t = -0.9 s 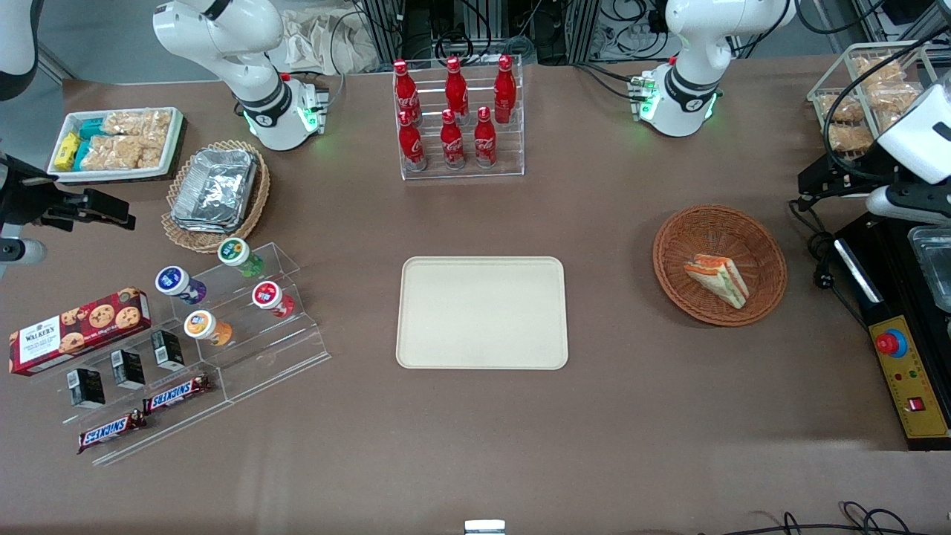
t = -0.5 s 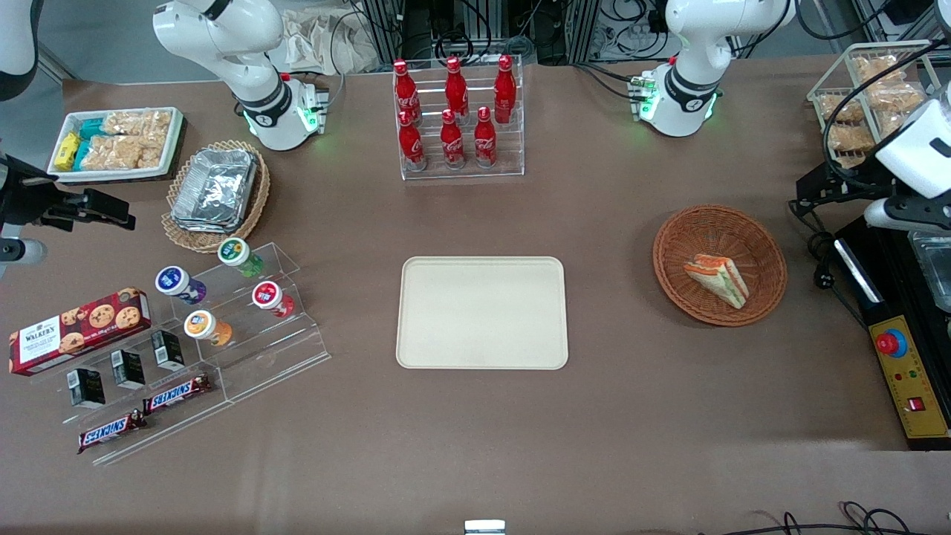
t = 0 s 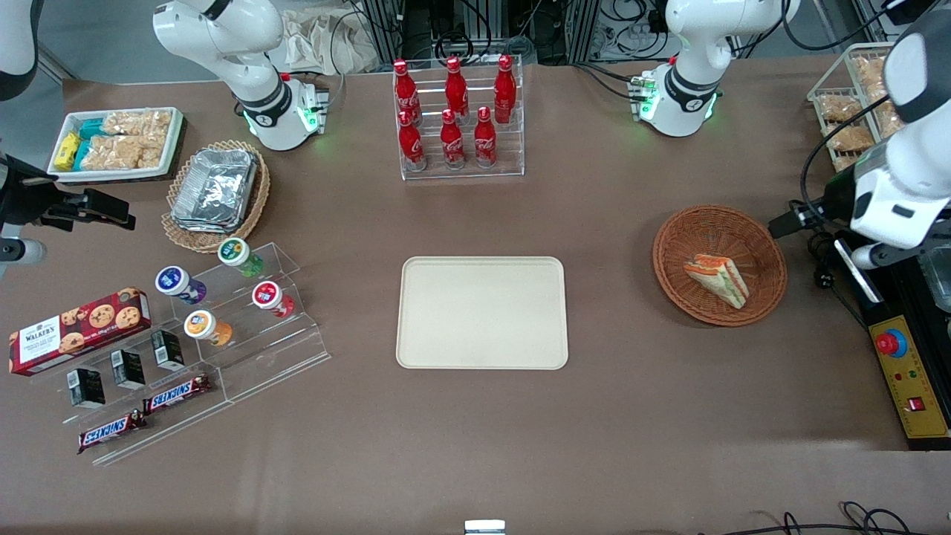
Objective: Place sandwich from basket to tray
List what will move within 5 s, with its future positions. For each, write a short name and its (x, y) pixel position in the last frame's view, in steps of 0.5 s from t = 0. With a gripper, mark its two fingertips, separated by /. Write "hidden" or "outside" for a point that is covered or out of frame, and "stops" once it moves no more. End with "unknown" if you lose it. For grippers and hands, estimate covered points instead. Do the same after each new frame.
wrapped triangular sandwich: (719, 279) (719, 279) (719, 279) (719, 279) (724, 275) (716, 265) (658, 266) (595, 280) (548, 310) stops
gripper: (773, 236)/(820, 217) (737, 265)/(766, 236) (723, 289)/(744, 257) (715, 293)/(734, 261) (715, 286)/(724, 270) (755, 251)/(762, 245) (714, 227)/(725, 223) (578, 261)/(588, 261) (538, 293)/(546, 293) (538, 301)/(550, 301) (529, 304)/(567, 302)

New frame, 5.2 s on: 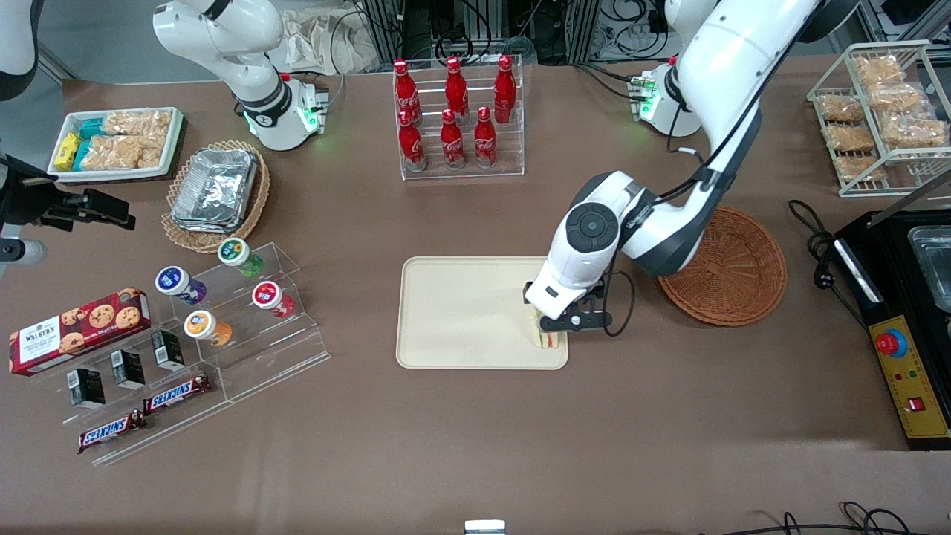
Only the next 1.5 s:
gripper: (537, 304)/(580, 301) (585, 286)/(635, 277) (710, 259)/(770, 259) (807, 255)/(870, 261)

